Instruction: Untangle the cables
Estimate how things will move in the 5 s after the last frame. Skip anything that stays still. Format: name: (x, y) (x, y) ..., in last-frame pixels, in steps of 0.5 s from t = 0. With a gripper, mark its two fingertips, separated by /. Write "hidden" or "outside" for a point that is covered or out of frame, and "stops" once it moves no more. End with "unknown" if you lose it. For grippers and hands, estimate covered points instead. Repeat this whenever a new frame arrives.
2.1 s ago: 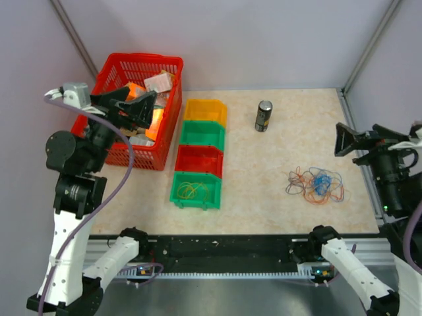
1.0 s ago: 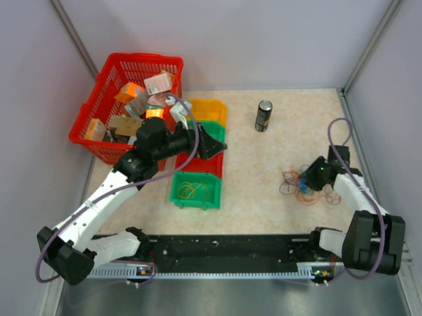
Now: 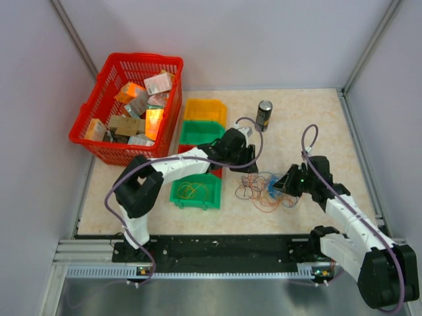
red-orange cable: (261, 192) (261, 193) (262, 194) (265, 187) (248, 172) (216, 162) (195, 163) (207, 162) (226, 165) (248, 163) (264, 184)
dark purple cable: (253, 187) (253, 188) (253, 189) (256, 190) (259, 189) (263, 187) (269, 185) stops
orange cable: (270, 194) (270, 195) (271, 196) (274, 195) (275, 195) (275, 193) (277, 189) stops
blue cable: (277, 188) (276, 188) (276, 189) (276, 189) (280, 191) (287, 193) (291, 194) stops
robot's left gripper: (248, 170)/(258, 171) (251, 177)/(255, 177) (253, 179)/(253, 179) (262, 156)/(262, 156) (259, 148)/(259, 148) (158, 108)/(158, 108) (211, 114)/(211, 114) (219, 113)/(219, 113) (216, 115)/(216, 115) (219, 146)/(233, 152) (212, 136)/(230, 151)
robot's right gripper: (273, 186)/(274, 187) (273, 188)/(274, 189) (273, 188)/(274, 189) (267, 183)/(279, 186) (268, 183)/(271, 184) (305, 181)/(305, 181) (257, 167)/(268, 163) (226, 174)/(231, 163) (212, 167)/(212, 167) (247, 150)/(247, 150) (256, 162)/(256, 162)

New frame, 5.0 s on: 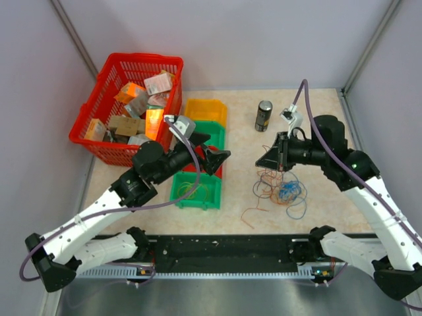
red-orange cable: (264, 184) (266, 172) (262, 166) (254, 155) (253, 164) (254, 165) (233, 145) (212, 140) (206, 144) (211, 133) (207, 133)
robot's left gripper: (211, 136)/(230, 151) (256, 161)/(269, 186) (255, 145)/(278, 161) (243, 146)/(264, 159) (247, 145)/(261, 162) (259, 156)/(259, 156) (229, 127)/(229, 127) (204, 129)/(204, 129) (189, 142)/(189, 142) (208, 116)/(208, 116) (200, 120)/(200, 120)
robot's right gripper: (256, 162)/(256, 162) (256, 152)/(256, 152) (256, 147)/(256, 147) (254, 147)/(254, 147) (250, 152)/(250, 152) (249, 155)/(250, 155) (265, 165)/(285, 163) (267, 169)/(288, 168) (266, 173)/(288, 172) stops

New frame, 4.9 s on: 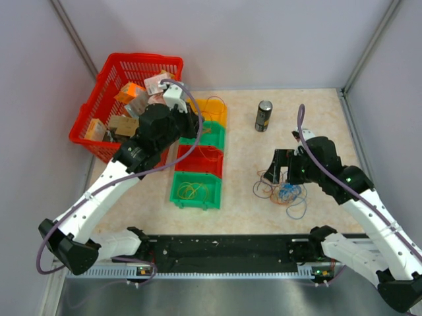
red-orange cable: (208, 128) (204, 149) (202, 152) (204, 161) stops
dark purple cable: (269, 185) (269, 185) (269, 185) (269, 185) (269, 185) (269, 185) (267, 185) (265, 184) (248, 150) (235, 149) (241, 151)
blue cable: (291, 194) (291, 194) (291, 194) (291, 194) (291, 194) (291, 194) (288, 196) (286, 196) (295, 192) (301, 190) (302, 191)
robot's left gripper: (203, 118)/(203, 118) (200, 131)/(200, 131) (195, 142)/(195, 142) (191, 161)/(200, 160) (193, 150)/(206, 148) (219, 159)/(232, 160) (266, 167)/(275, 170) (268, 171)/(268, 171) (218, 115)/(218, 115) (222, 117)/(222, 117) (225, 119)/(225, 119)
robot's right gripper: (265, 175)/(287, 174) (266, 175)/(287, 174) (266, 175)/(287, 174) (264, 180)/(286, 180) (271, 179)/(292, 184) (275, 180)/(295, 188) (280, 188)/(288, 193) (281, 189)/(286, 192) (297, 189)/(298, 190) (283, 163)/(299, 170) (258, 173)/(267, 182)

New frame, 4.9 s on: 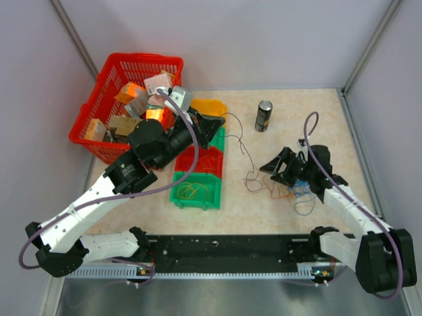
dark purple cable: (242, 151) (239, 151) (212, 146) (149, 152) (181, 153) (213, 154) (228, 145) (244, 157) (253, 163) (259, 164) (256, 162)
orange cable: (278, 188) (281, 188) (295, 185) stops
blue cable: (302, 191) (302, 191) (308, 191) (312, 192) stops
robot's left gripper: (224, 119)/(224, 119) (219, 120)/(219, 120) (146, 109)/(146, 109) (172, 100)/(172, 100) (201, 107)/(201, 107) (211, 112)/(211, 112) (211, 111)/(211, 111) (222, 134)/(222, 134) (238, 155)/(246, 163) (234, 153)/(249, 172) (257, 160)/(273, 180)
robot's right gripper: (260, 168)/(270, 176) (254, 185)/(260, 192) (284, 182)/(284, 182) (280, 169)/(295, 176) (253, 162)/(265, 153) (232, 163)/(238, 153) (224, 160)/(224, 160) (246, 152)/(246, 152) (252, 155)/(252, 155) (252, 153)/(252, 153) (251, 151)/(251, 151)

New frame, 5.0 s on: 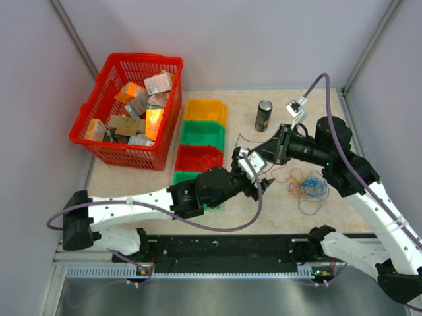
dark purple cable: (255, 161) (253, 162) (251, 163) (247, 168) (237, 150) (222, 101) (213, 96) (211, 105) (206, 109) stops
robot's left gripper: (257, 159)/(273, 178) (237, 144)/(262, 160) (233, 139)/(256, 156) (245, 151)/(248, 153) (228, 142)/(228, 142) (207, 103)/(207, 103) (203, 98)/(203, 98) (196, 101)/(196, 101) (188, 105)/(188, 105) (193, 109)/(193, 109) (201, 116)/(201, 116)
robot's right gripper: (251, 151)/(251, 151) (252, 152)/(252, 152) (250, 158)/(250, 158) (250, 162)/(250, 162) (252, 165)/(266, 157) (255, 170)/(270, 163) (258, 169)/(273, 163) (257, 169)/(273, 163) stops

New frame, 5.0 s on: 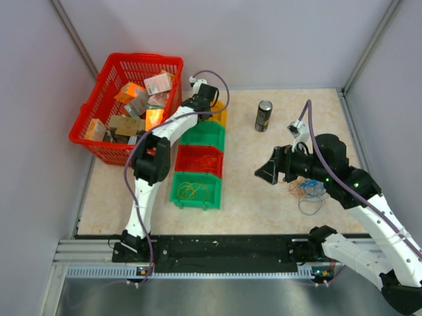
orange cable: (293, 183) (293, 183) (293, 183) (293, 183) (293, 183) (277, 186) (261, 192) (260, 193) (259, 194) stops
blue cable: (312, 192) (312, 192) (312, 192) (312, 192) (312, 192) (292, 188) (278, 191) (276, 191) stops
robot's left gripper: (200, 116)/(200, 116) (198, 118)/(203, 117) (196, 112)/(213, 111) (201, 113)/(217, 113) (231, 126)/(247, 130) (259, 176)/(273, 184) (261, 187)/(267, 190) (253, 191)/(260, 195) (250, 181)/(260, 188) (254, 187)/(261, 193) (257, 190)/(257, 190)
robot's right gripper: (256, 171)/(271, 166) (257, 172)/(272, 167) (256, 174)/(272, 169) (264, 167)/(282, 167) (307, 178)/(322, 193) (289, 187)/(290, 187) (272, 190)/(273, 190) stops

